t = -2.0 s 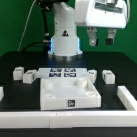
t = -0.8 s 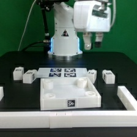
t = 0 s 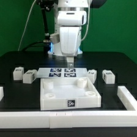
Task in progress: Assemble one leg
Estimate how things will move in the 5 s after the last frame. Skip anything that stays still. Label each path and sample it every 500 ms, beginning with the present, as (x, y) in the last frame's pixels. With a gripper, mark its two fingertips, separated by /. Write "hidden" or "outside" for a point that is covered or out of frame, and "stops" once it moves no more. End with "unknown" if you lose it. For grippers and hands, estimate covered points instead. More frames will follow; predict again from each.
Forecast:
white square tabletop: (69, 92) (69, 92) (69, 92) (69, 92) (68, 93) (67, 93) (70, 94) (85, 97) (93, 98) stops
gripper: (71, 67)/(73, 62) (68, 76)/(67, 70) (71, 86)/(69, 78) (71, 86)/(69, 78) (70, 83)/(70, 82) (70, 82)/(70, 82) (75, 83)/(75, 82) (90, 85)/(90, 85) (96, 87)/(96, 86) (97, 90)/(95, 83) (96, 91)/(95, 82)

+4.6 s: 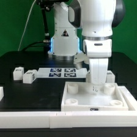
gripper: (97, 90)/(95, 83) (96, 90)/(95, 81) (96, 76)/(97, 70) (93, 76)/(100, 70) (96, 74)/(113, 71) (100, 73)/(118, 71) (98, 72)/(116, 70) (99, 71)/(116, 69) (101, 74)/(118, 73) (100, 76)/(115, 75) (104, 76)/(111, 76)

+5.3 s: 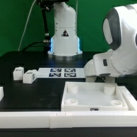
white table leg with tags: (109, 76) (110, 71) (111, 65) (112, 61) (112, 62) (115, 67) (117, 75) (115, 79) (117, 82) (118, 86) (118, 89)
gripper: (104, 76)/(111, 76) (104, 63)/(112, 63) (107, 67)/(115, 66) (105, 61)/(114, 60) (108, 61)/(117, 60) (108, 69)/(118, 68) (112, 74)/(122, 72) (110, 80)/(120, 79) (111, 81)/(121, 80) (111, 85)/(122, 83) (111, 91)/(121, 89)

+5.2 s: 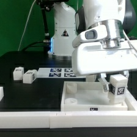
gripper: (111, 91)/(121, 90) (108, 91)/(123, 89) (104, 92)/(127, 89) (103, 84)/(126, 82) (103, 86)/(126, 83) (103, 86)/(126, 83) (105, 81)/(128, 77) (105, 80)/(128, 76) (108, 83)/(131, 79) (106, 86)/(128, 81) (113, 84)/(123, 82)

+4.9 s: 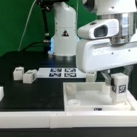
white table leg with tags: (119, 89) (120, 89) (120, 90) (120, 90) (121, 90) (121, 90) stops
gripper: (112, 84)/(122, 82) (113, 84)/(125, 84) (118, 83)/(127, 85) (112, 83)/(133, 85) (113, 85)/outside (111, 87)/(131, 82) (113, 87)/(130, 83) (115, 86)/(127, 85) (117, 85)/(127, 87) (118, 84)/(128, 87) (110, 85)/(136, 87)

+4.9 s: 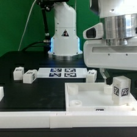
gripper: (112, 84)/(135, 87) (107, 88)/(134, 86) (109, 89)/(133, 84) (116, 87)/(126, 85) (114, 87)/(126, 86) (116, 85)/(127, 87) (117, 85)/(126, 88) (111, 85)/outside (110, 87)/(135, 85) (110, 88)/(131, 84) (116, 87)/(125, 85)

